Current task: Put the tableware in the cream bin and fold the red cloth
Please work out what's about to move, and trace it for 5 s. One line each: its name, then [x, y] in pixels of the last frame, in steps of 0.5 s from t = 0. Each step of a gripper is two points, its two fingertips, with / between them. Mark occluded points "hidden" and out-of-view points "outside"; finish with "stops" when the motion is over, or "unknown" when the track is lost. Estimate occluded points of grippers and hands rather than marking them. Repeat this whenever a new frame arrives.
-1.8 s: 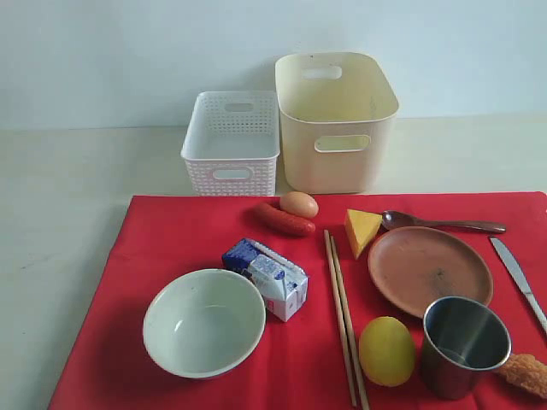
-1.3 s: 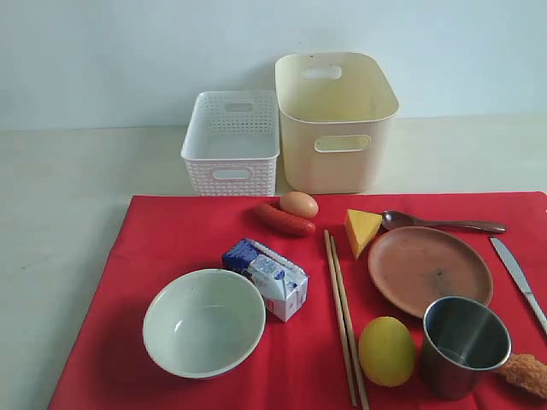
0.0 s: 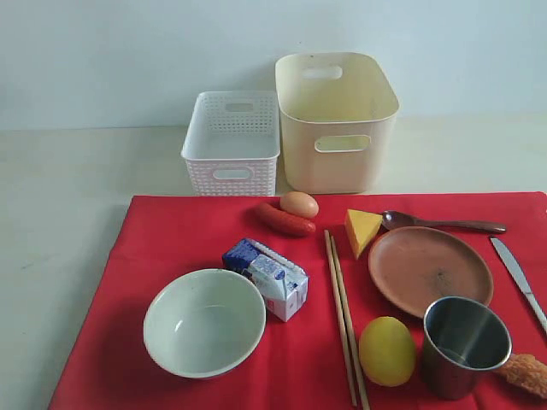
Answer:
robot's right gripper: outside outside outside outside outside [543, 157]/[544, 157] [509, 142]/[510, 141] [476, 141]/[477, 141] [473, 143]/[473, 143] [420, 157]/[421, 156] [321, 209]/[338, 190]

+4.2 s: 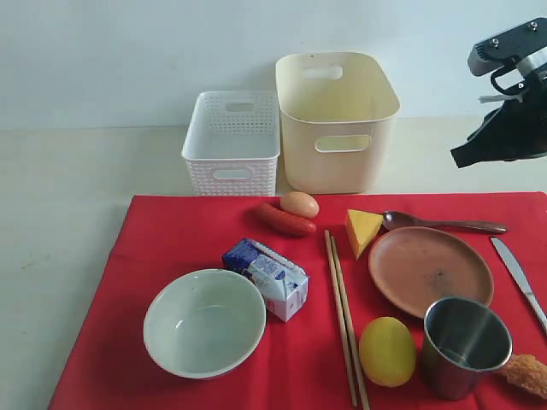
red sausage: [285, 220] [285, 220] [285, 220] [285, 220] [286, 219] [282, 205] [263, 166] [238, 121] [231, 103] [235, 111] [233, 129]
brown egg: [299, 205] [299, 205] hidden hidden [302, 204] [301, 206] [293, 215] [292, 218] stops
robot's right gripper: [472, 144]/[472, 143] [376, 185]/[385, 178] [302, 214]/[320, 193] [268, 244]/[289, 215] [269, 229]/[291, 203] [275, 234]/[286, 221] [247, 157]/[262, 146] [212, 73]/[232, 68] [221, 115]/[238, 108] [221, 119]/[238, 111] [222, 125]/[257, 109]

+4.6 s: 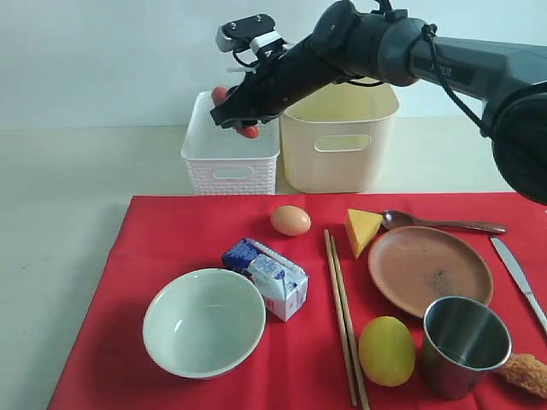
red sausage: [235, 113] [232, 133] [230, 153] [227, 173] stops
brown egg: [291, 220] [291, 220] [291, 220] [291, 220] [291, 220] [291, 220] [291, 220] [291, 220] hidden [287, 214] [270, 143]
robot's right gripper: [221, 122]/[238, 114] [222, 126]/[259, 108] [233, 114]/[263, 98] [288, 117]/[288, 117] [319, 173]/[319, 173] [320, 201]/[323, 199] [289, 225]/[320, 198] [275, 217]/[303, 188] [271, 235]/[296, 210] [275, 228]/[295, 210] [259, 152]/[283, 136]

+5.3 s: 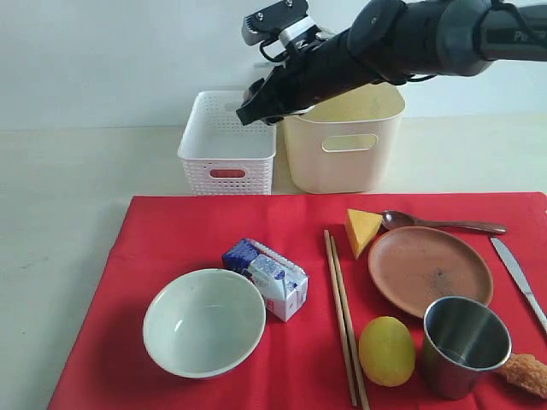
brown egg: [259, 100] [245, 108] [246, 144] [235, 136] [228, 132] [228, 133] [231, 132] stops
yellow cheese wedge: [362, 231] [362, 231] [362, 231] [362, 231] [362, 231] [362, 231] [362, 231] [361, 231] [356, 236] [355, 214] [311, 134]
robot's right gripper: [245, 113]/[271, 98] [231, 122]/[255, 108] [226, 124]/[257, 106] [210, 78]/[250, 57] [256, 66]/[292, 47] [309, 132]/[345, 108] [339, 209]/[389, 180] [344, 236]/[393, 212] [333, 243]/[372, 224] [336, 239]/[367, 224] [300, 116]/[333, 103]

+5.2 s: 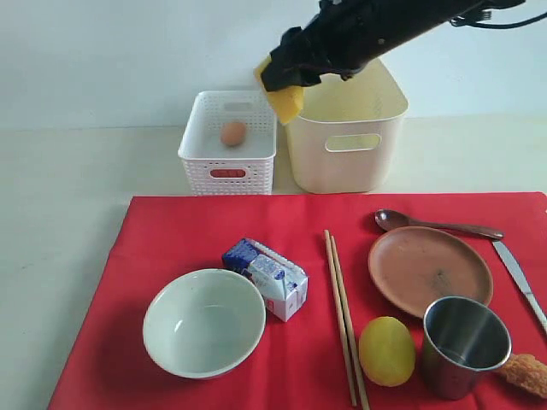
red sausage: [227, 173] [227, 173] [227, 173] [220, 170] [215, 168] stops
yellow cheese wedge: [280, 91] [258, 111] [247, 128] [252, 146] [255, 157] [255, 157] [255, 157] hidden hidden [255, 157] [255, 157]
robot's right gripper: [262, 81]/[295, 72] [234, 91]/[260, 80] [237, 125]/[258, 108] [231, 118]/[264, 93] [220, 52]/[259, 35] [256, 124]/[290, 107] [263, 223]/[295, 197] [265, 277]/[295, 237] [269, 285]/[299, 245] [264, 300]/[298, 262] [270, 313]/[299, 281]

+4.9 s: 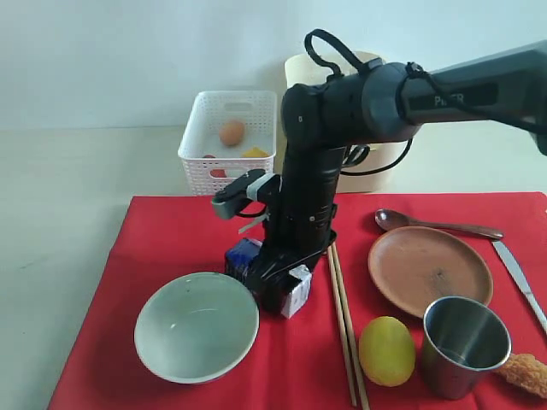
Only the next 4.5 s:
yellow cheese wedge: [255, 157] [255, 157] hidden hidden hidden [259, 158] [261, 149] [262, 143] stops
blue and white milk carton: [268, 277] [273, 272] [255, 187] [262, 180] [250, 125] [242, 134] [237, 149] [236, 155] stops
robot's right gripper: [268, 310]/[298, 276] [275, 308]/[302, 284] [261, 228]/[292, 204] [244, 163]/[270, 146] [232, 107]/[258, 93] [219, 88]/[242, 78] [221, 129]/[249, 114] [231, 113]/[270, 92] [290, 164]/[324, 142] [377, 200]/[418, 170]

